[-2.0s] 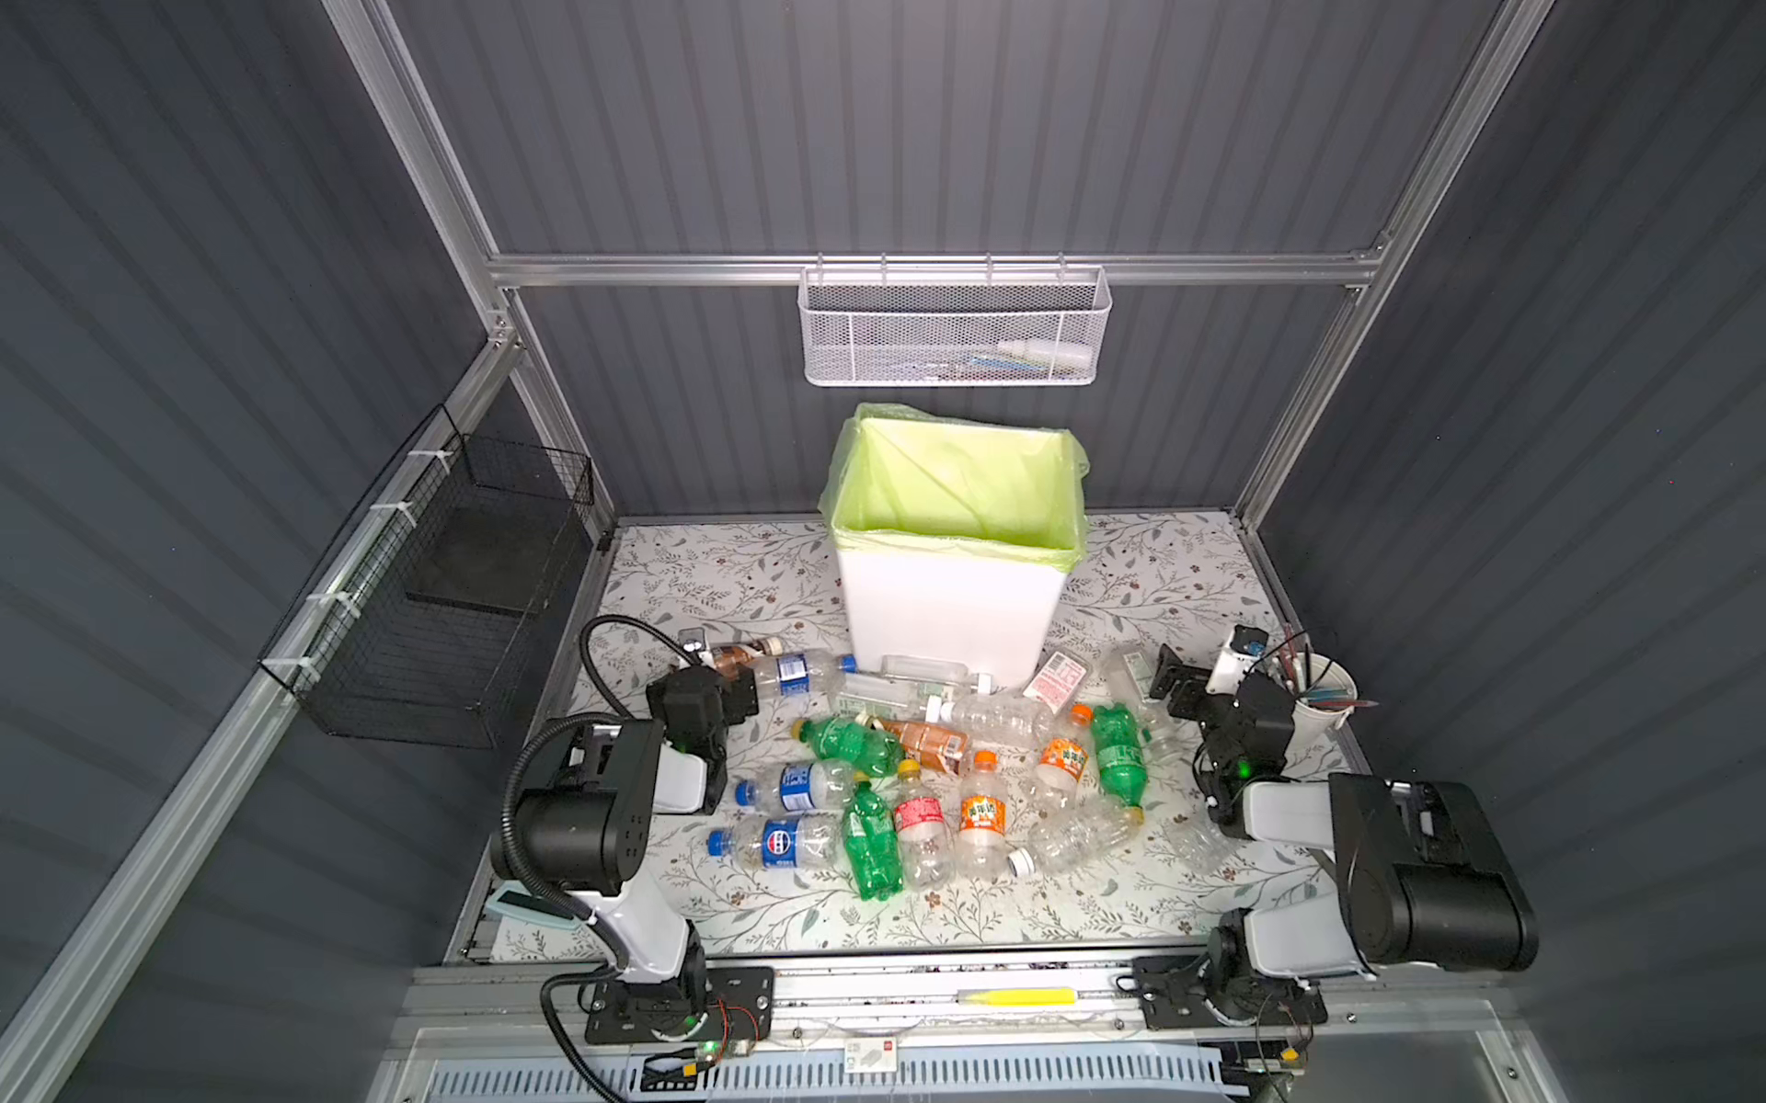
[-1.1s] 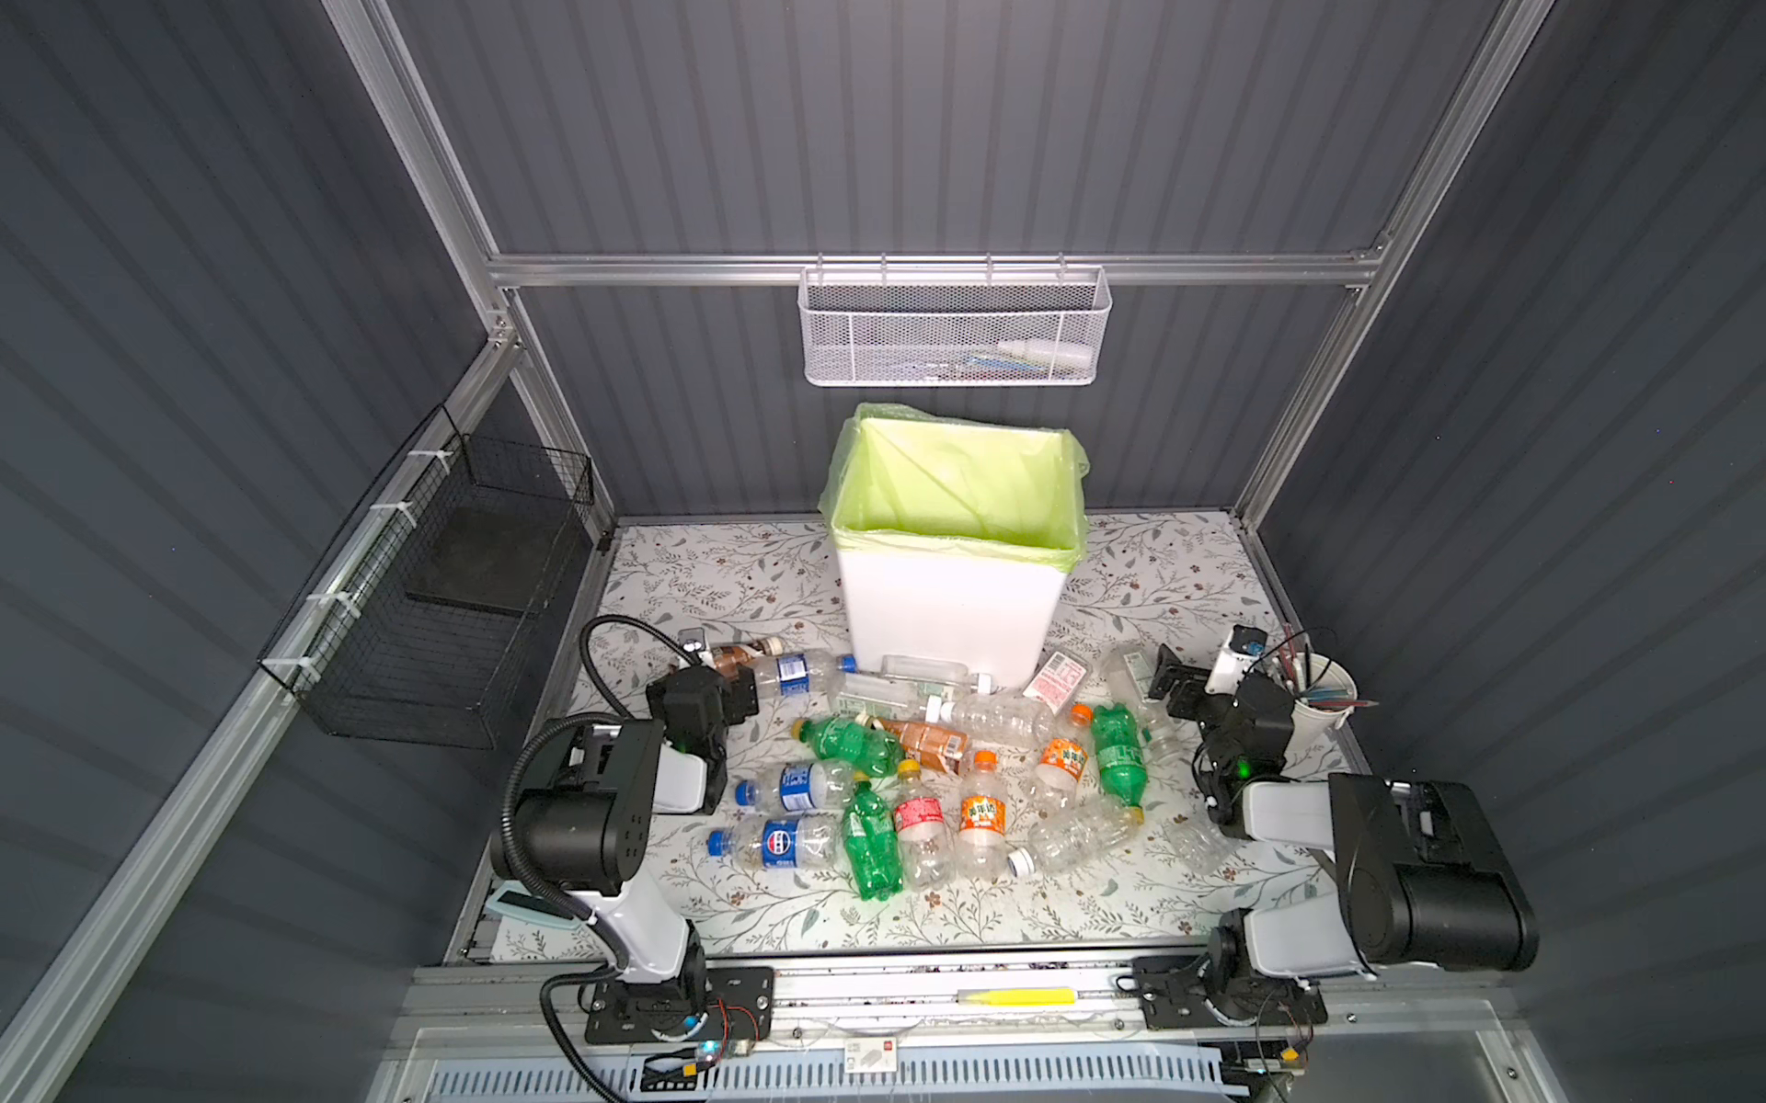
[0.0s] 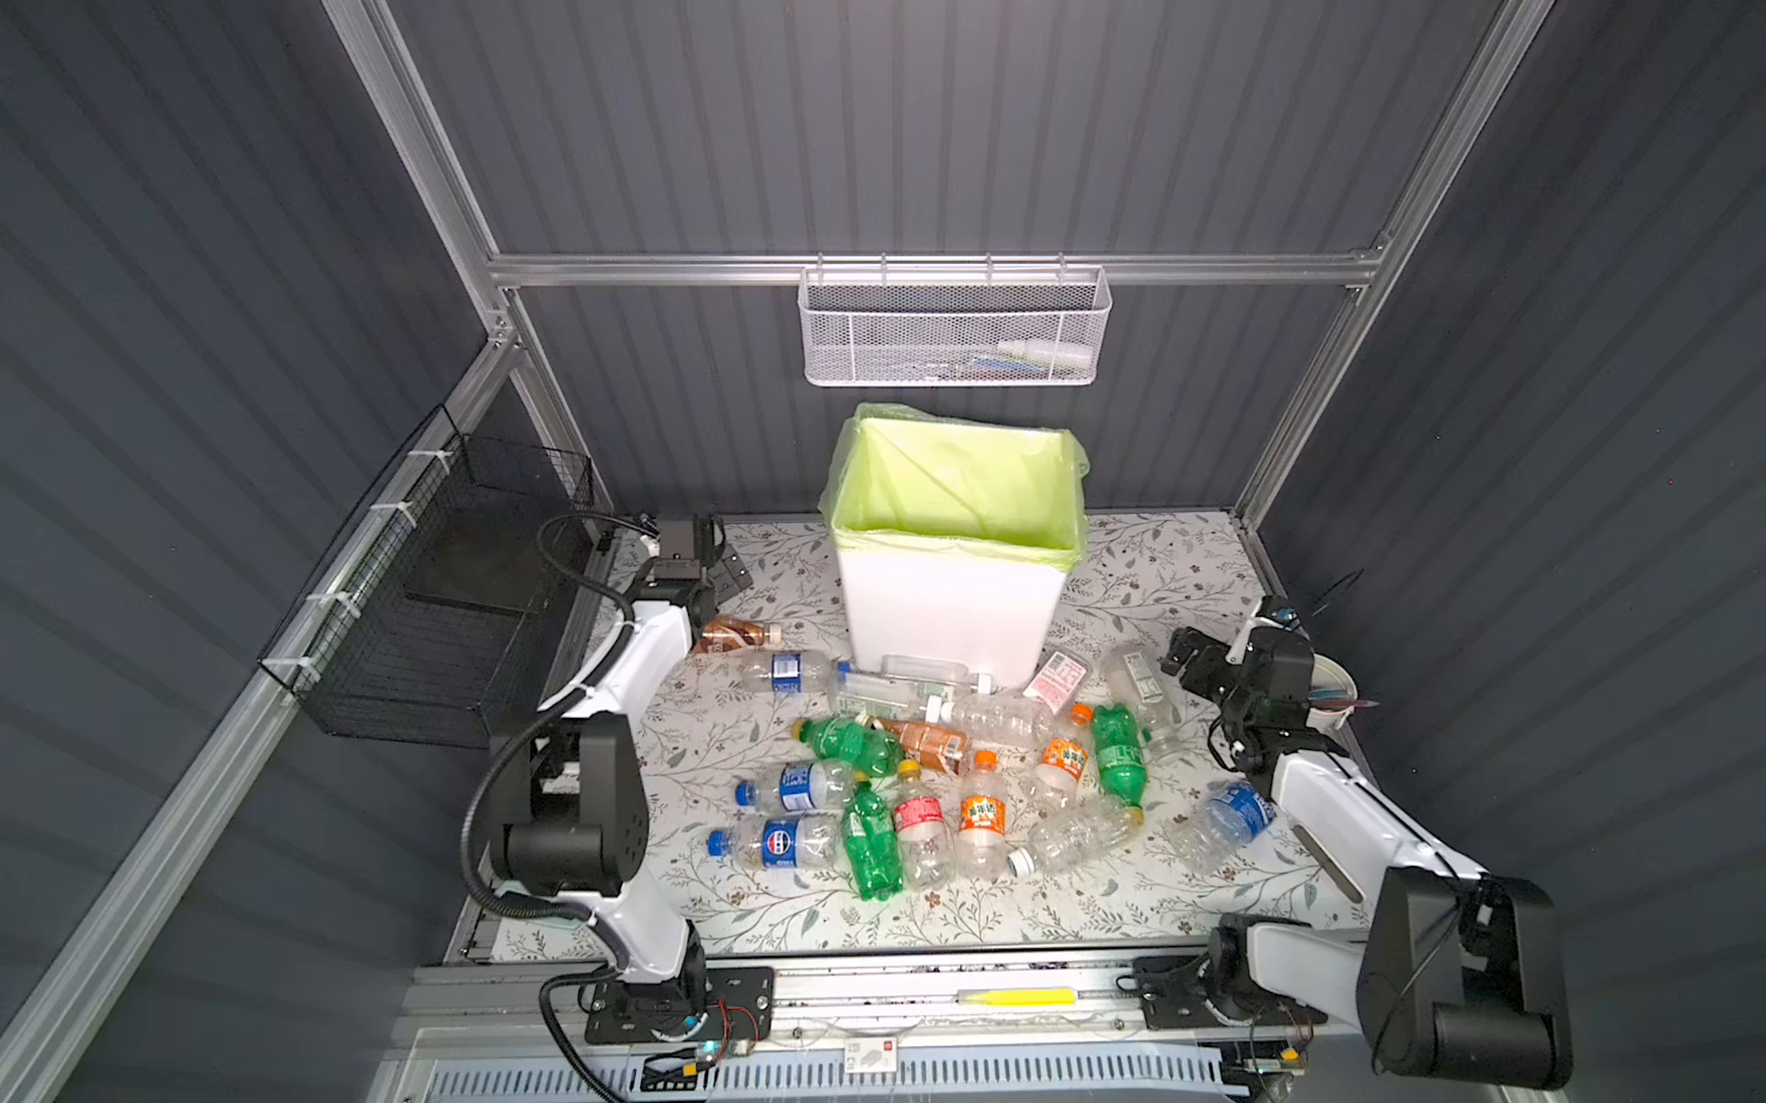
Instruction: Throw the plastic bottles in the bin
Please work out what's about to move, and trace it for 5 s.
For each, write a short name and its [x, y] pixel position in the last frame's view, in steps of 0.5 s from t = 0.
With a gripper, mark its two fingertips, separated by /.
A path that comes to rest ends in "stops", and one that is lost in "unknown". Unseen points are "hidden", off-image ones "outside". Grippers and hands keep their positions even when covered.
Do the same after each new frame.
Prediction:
small brown bottle: [734, 634] [737, 634] [728, 637] [732, 639] [739, 610] [780, 491] [853, 317] hidden hidden hidden hidden
robot's left gripper: [668, 600]/[726, 566] [691, 638]/[731, 588] [700, 670]/[735, 619] [705, 664]/[730, 629] [714, 611]/[735, 589] [720, 430]/[755, 415] [876, 399]/[944, 405] [805, 366]/[900, 376] [751, 481]/[833, 482] [704, 540]/[783, 531] [698, 556]/[776, 543]
robot's right gripper: [1182, 631]/[1243, 657] [1184, 638]/[1245, 666] [1179, 648]/[1241, 675] [1178, 650]/[1241, 675] [1181, 644]/[1245, 669] [1188, 629]/[1254, 655] [1191, 627]/[1256, 654] [1202, 627]/[1268, 659] [1146, 648]/[1206, 664] [1125, 671]/[1176, 676] [1123, 676]/[1162, 678]

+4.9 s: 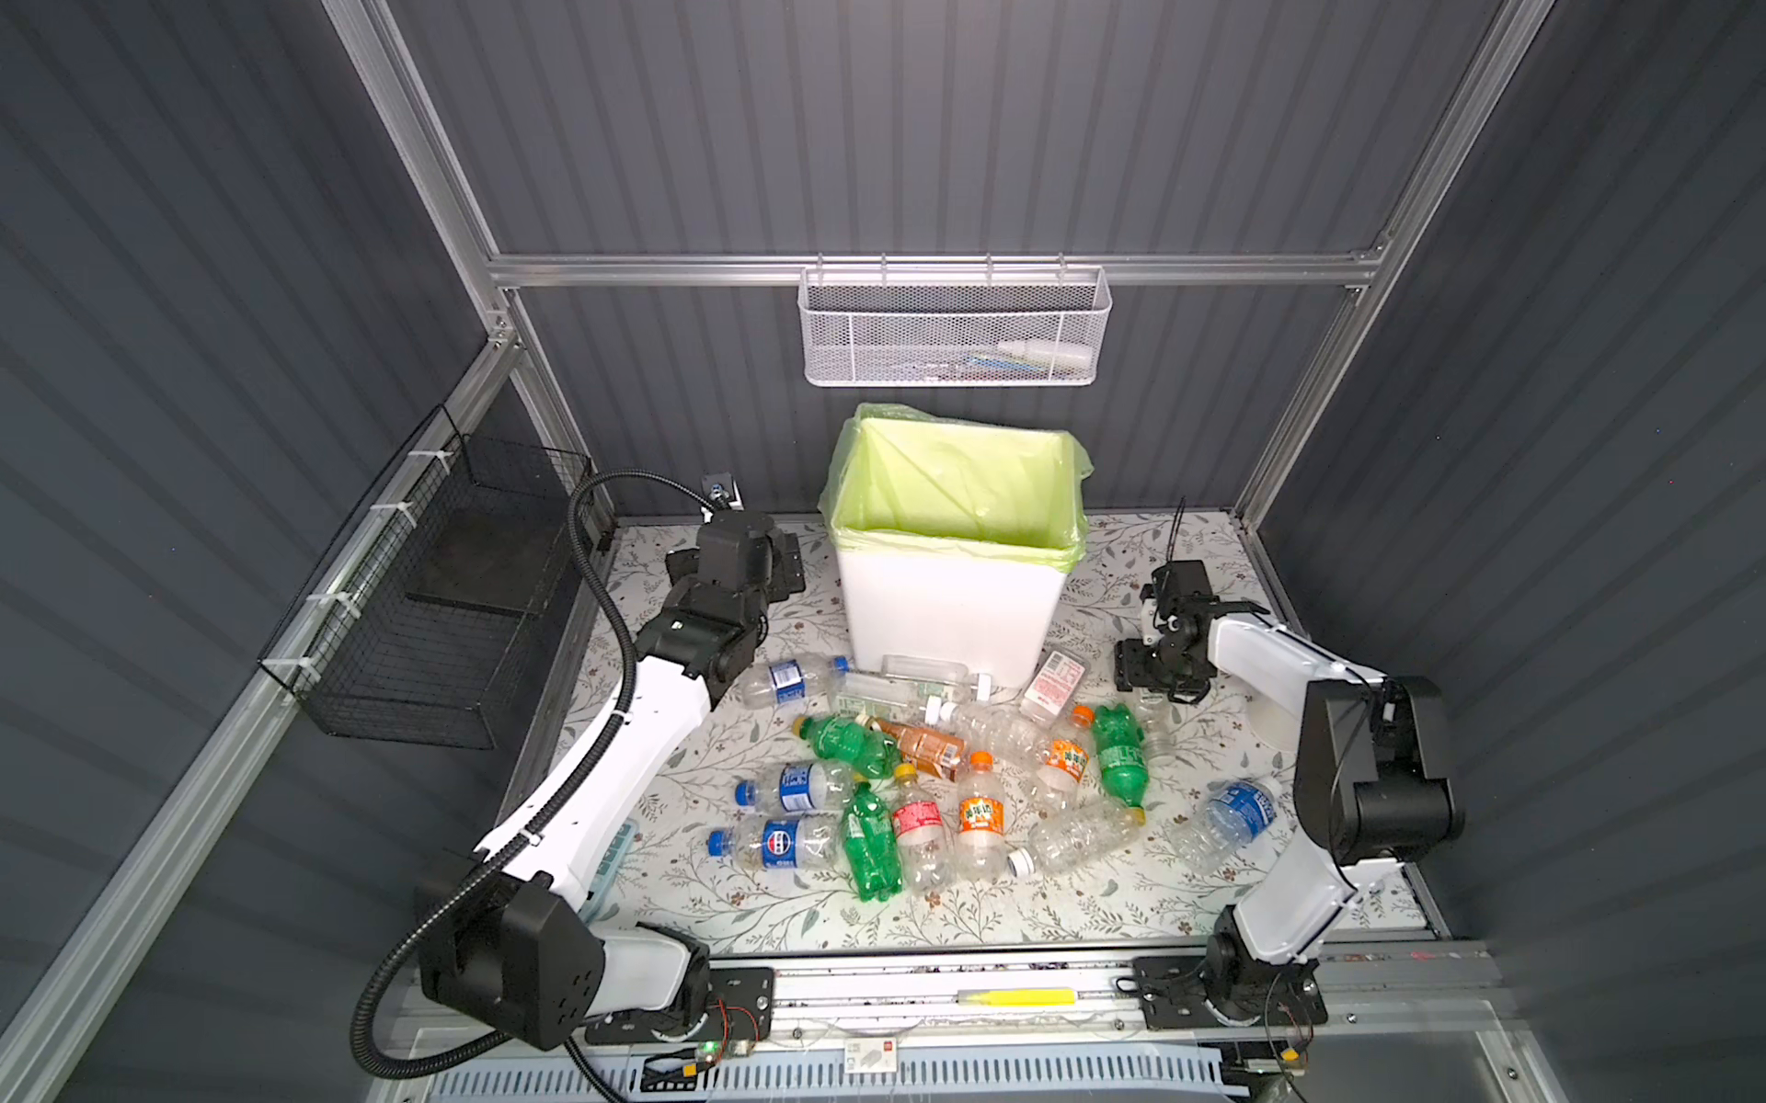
clear square bottle: [1148, 689] [1207, 574] [1242, 505] hidden hidden hidden hidden hidden hidden hidden hidden
blue-capped water bottle: [789, 678] [789, 678] [789, 678] [789, 678] [789, 678] [789, 678] [789, 678] [784, 667] [756, 637] [709, 342] hidden
robot's left gripper: [698, 554]/[776, 541] [690, 581]/[764, 565] [682, 626]/[752, 609] [689, 643]/[758, 625] [705, 643]/[776, 636] [751, 653]/[807, 689] [759, 660]/[805, 697] [761, 673]/[794, 696] [747, 657]/[774, 667] [705, 376]/[748, 381] [866, 464]/[936, 484]
robot's right gripper: [1121, 676]/[1164, 678] [1139, 639]/[1173, 641] [1291, 377]/[1336, 386] [1018, 411]/[1084, 409] [1149, 393]/[1235, 394] [1188, 552]/[1260, 578] [1185, 567]/[1253, 594] [1185, 571]/[1253, 598] [1186, 576]/[1254, 603] [1203, 583]/[1274, 612] [1208, 588]/[1278, 620]

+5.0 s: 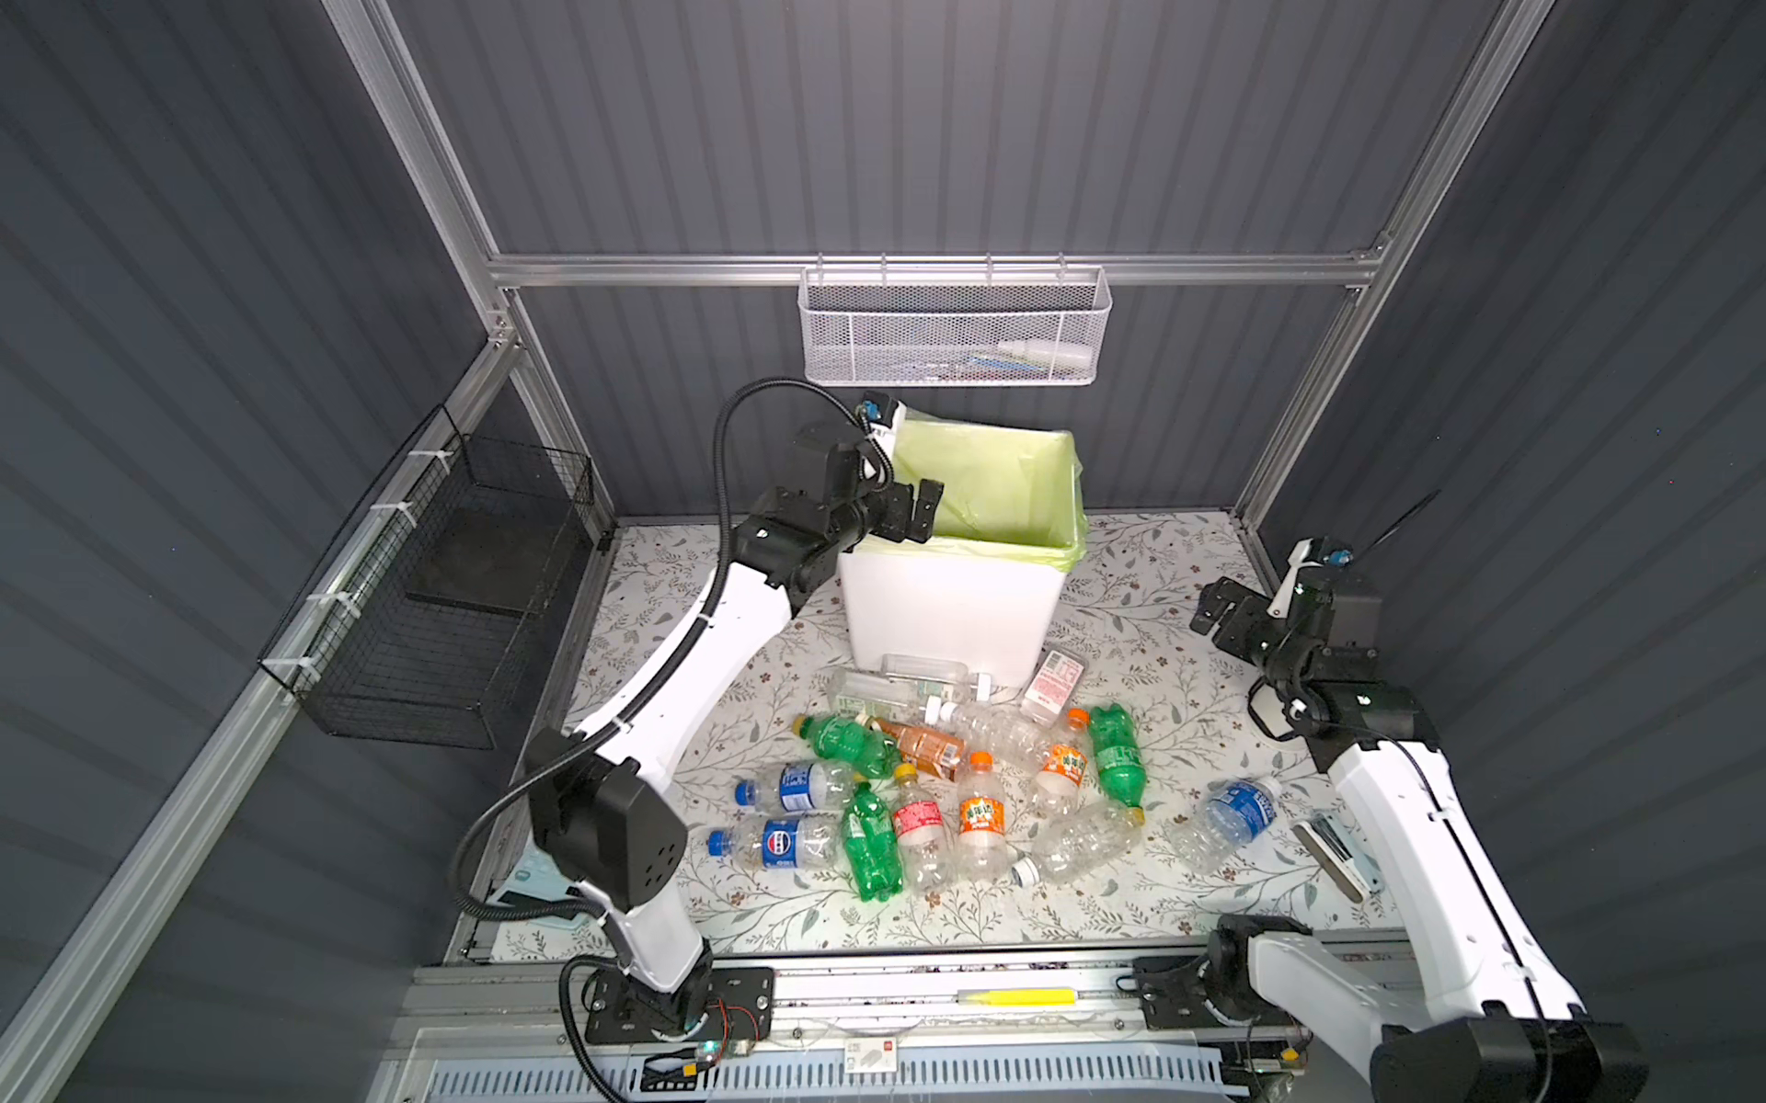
blue-label bottle with white cap: [1228, 816] [1228, 816] [1228, 816] [1208, 801] [1225, 733] [1354, 470] hidden hidden hidden hidden hidden
robot's left gripper: [866, 464]/[936, 484] [786, 429]/[874, 446] [773, 474]/[856, 491] [762, 491]/[844, 507] [748, 502]/[830, 513] [683, 574]/[759, 563] [694, 606]/[767, 593] [693, 608]/[767, 592] [761, 643]/[830, 655] [747, 663]/[818, 663] [745, 658]/[816, 656]
robot's right gripper: [1208, 588]/[1278, 620] [1232, 659]/[1294, 712] [1218, 745]/[1270, 806] [1196, 766]/[1238, 817] [1193, 731]/[1222, 762] [1320, 451]/[1359, 472] [1064, 390]/[1116, 401] [1162, 364]/[1246, 371] [1148, 551]/[1215, 572] [1112, 687]/[1168, 712] [1104, 723]/[1147, 741]

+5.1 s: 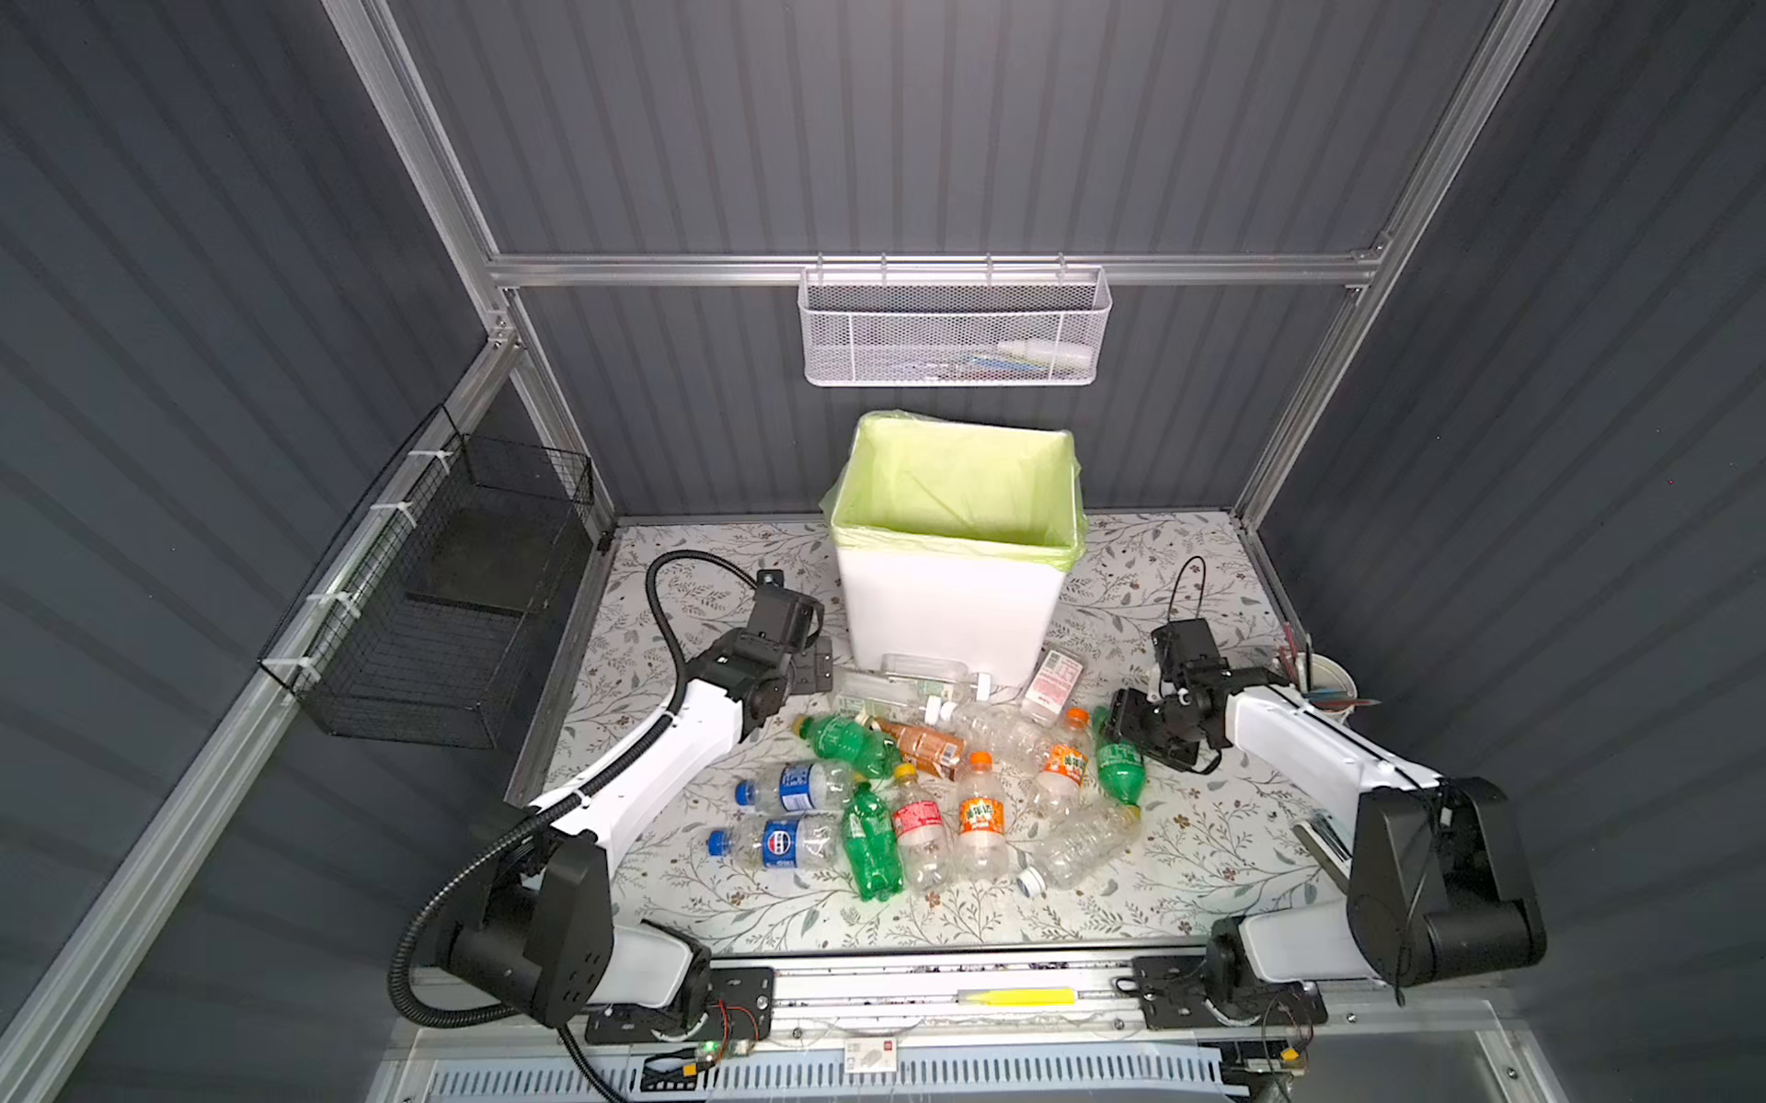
green bottle with yellow cap: [1118, 756] [1128, 738] [1193, 620] [1322, 403] hidden hidden hidden hidden hidden hidden hidden
clear bottle with white cap: [1079, 844] [1085, 854] [1102, 866] [1118, 877] [1118, 877] [1121, 879] [1123, 880] [1120, 880] [1115, 887] [1128, 825] [1194, 658]
orange-label bottle: [1060, 764] [1062, 767] [1062, 767] [1062, 767] [1062, 767] [1088, 777] stops
robot's right gripper: [1105, 727]/[1147, 745] [1108, 725]/[1141, 740] [1175, 599]/[1208, 612] [1274, 321]/[1313, 336] [1058, 399]/[1126, 408] [1166, 518]/[1237, 550] [1125, 730]/[1181, 782] [1104, 788]/[1161, 841] [1100, 835]/[1147, 874] [1102, 831]/[1136, 859] [1161, 635]/[1197, 656]

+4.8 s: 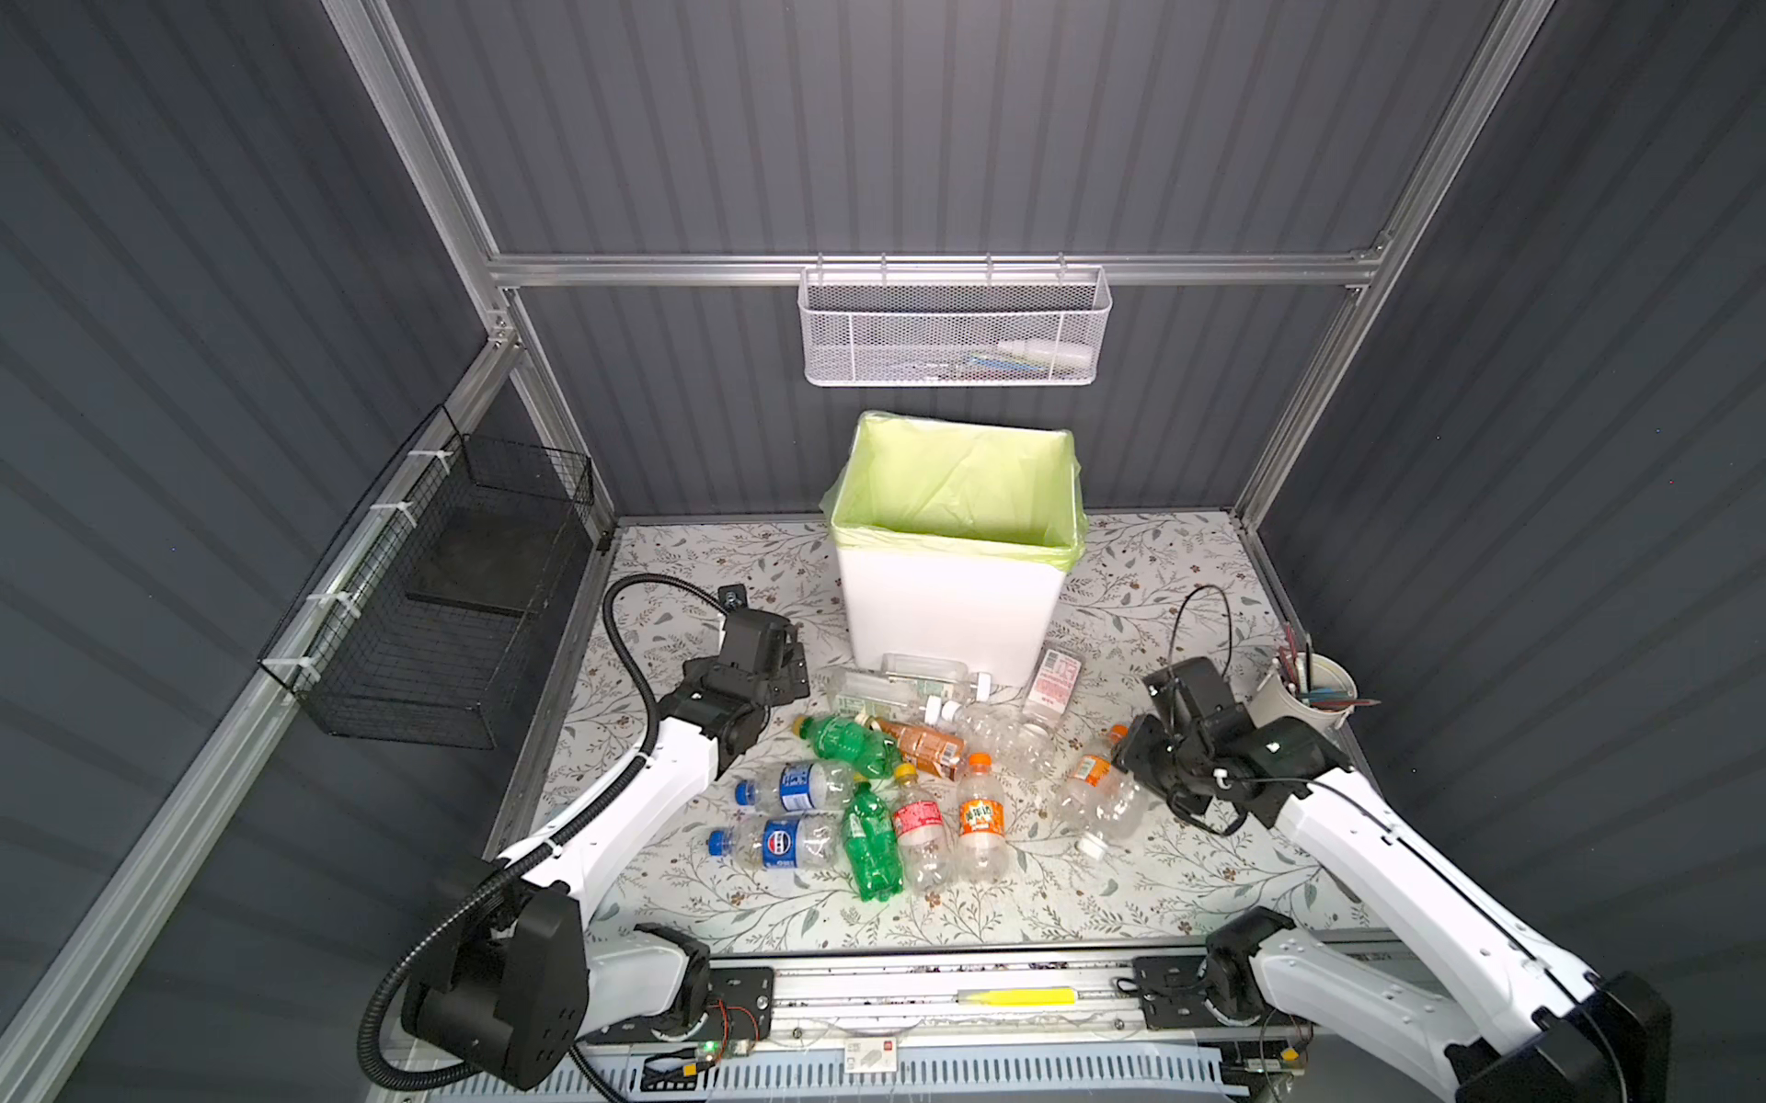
clear bottle with white cap: [1134, 791] [1262, 506] [1135, 454] [935, 524] hidden hidden hidden hidden hidden hidden hidden
orange-label bottle: [1087, 775] [1089, 777] [1090, 778] [1090, 778] [1090, 778] [1090, 778] [1093, 778] [1107, 721] [1243, 489] [1076, 478] hidden
robot's left gripper: [716, 669]/[788, 658] [713, 674]/[784, 659] [712, 682]/[782, 664] [693, 691]/[763, 660] [690, 760]/[749, 706] [687, 768]/[746, 714] [682, 775]/[741, 720] [679, 779]/[739, 725] [682, 784]/[740, 730] [687, 784]/[744, 729] [690, 797]/[745, 738]
robot's right gripper: [1115, 748]/[1149, 772] [1247, 458]/[1292, 477] [1114, 335]/[1155, 348] [1132, 359]/[1211, 370] [1140, 579]/[1201, 610] [1064, 717]/[1119, 750] [1073, 760]/[1120, 787] [1084, 758]/[1113, 774] [1206, 483]/[1240, 495] [1051, 403]/[1091, 412] [1181, 371]/[1257, 386]

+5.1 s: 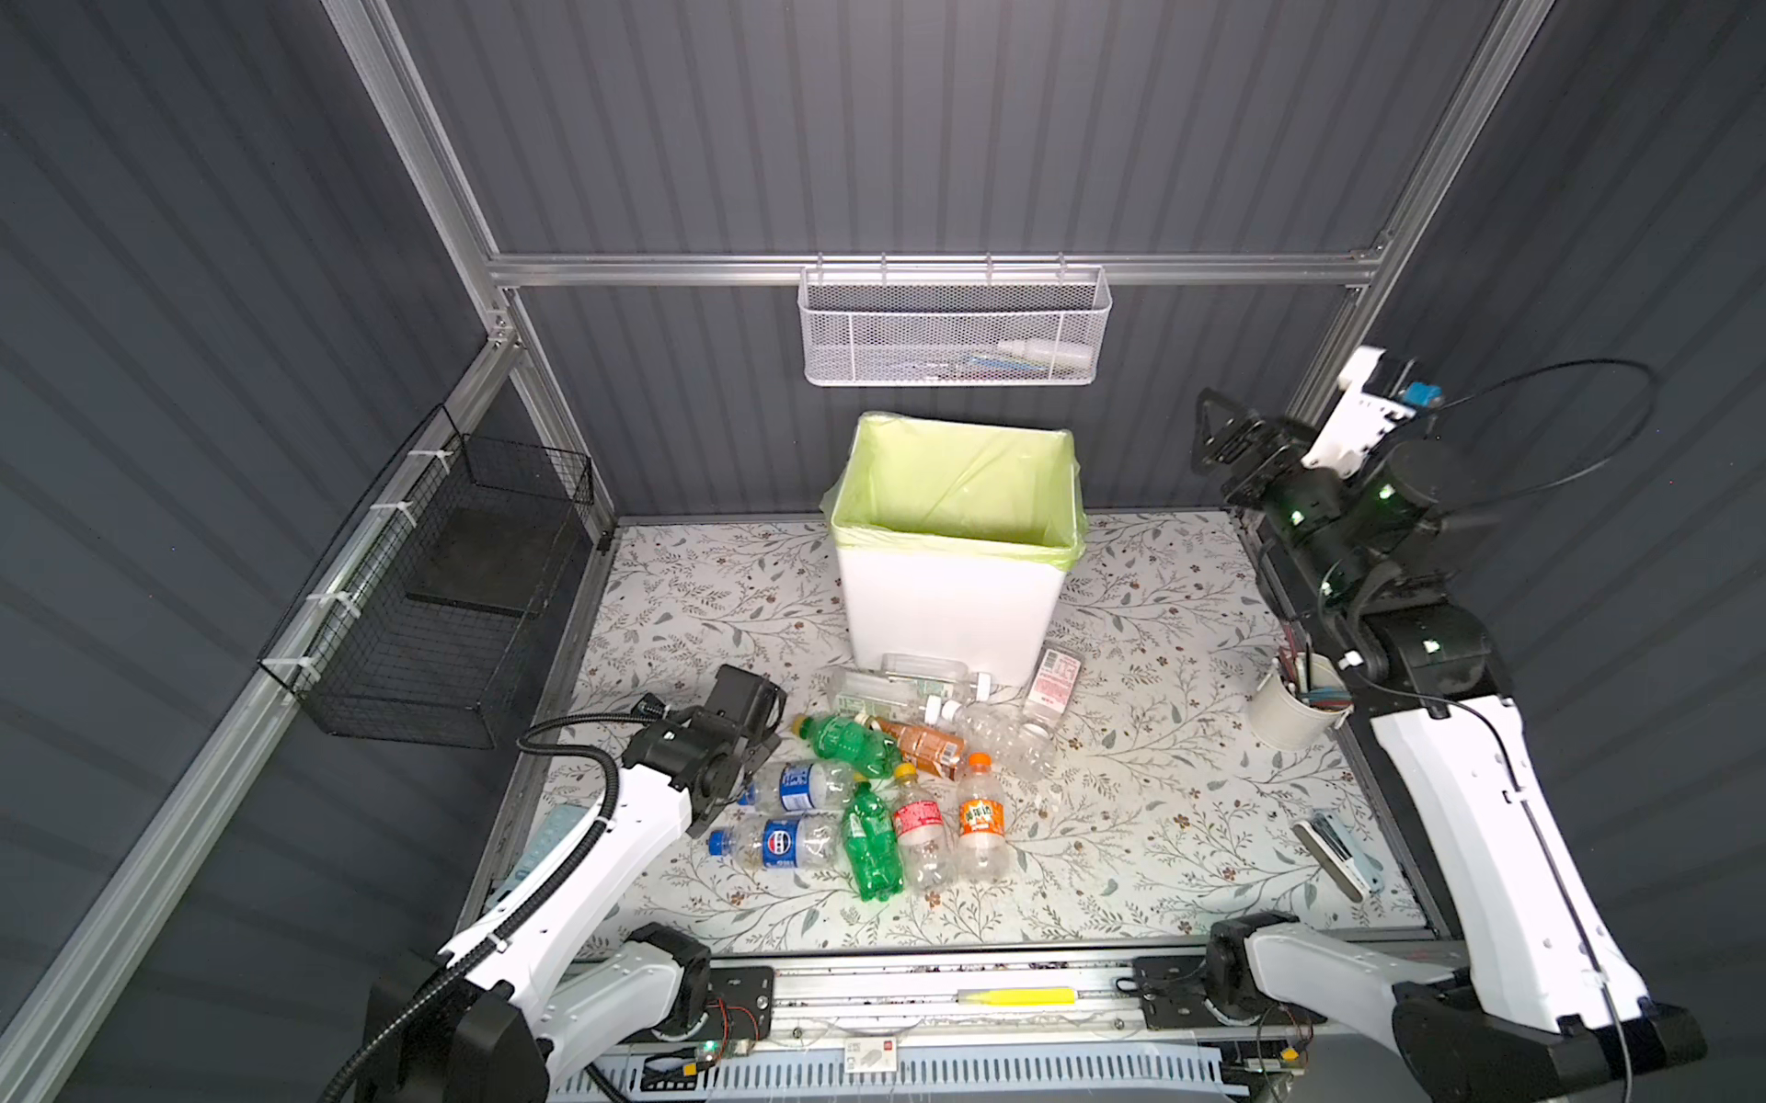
Pepsi bottle: [778, 841] [778, 841] [778, 841] [775, 834] [771, 784] [768, 735] [850, 614] [938, 517] [950, 535] stops
robot's left gripper: [696, 801]/[749, 741] [720, 855]/[768, 793] [741, 873]/[783, 817] [753, 867]/[787, 822] [755, 858]/[782, 821] [744, 763]/[773, 729] [743, 426]/[788, 402] [903, 473]/[978, 477] [806, 464]/[896, 460] [704, 582]/[785, 562] [703, 631]/[780, 611]
robot's right gripper: [1188, 401]/[1260, 419] [1169, 564]/[1229, 598] [1171, 573]/[1229, 610] [1172, 579]/[1230, 617] [1170, 580]/[1228, 617] [1171, 579]/[1229, 617] [1173, 581]/[1230, 619] [1181, 588]/[1238, 628] [1117, 617]/[1169, 657] [1062, 655]/[1113, 689] [1050, 657]/[1102, 688]

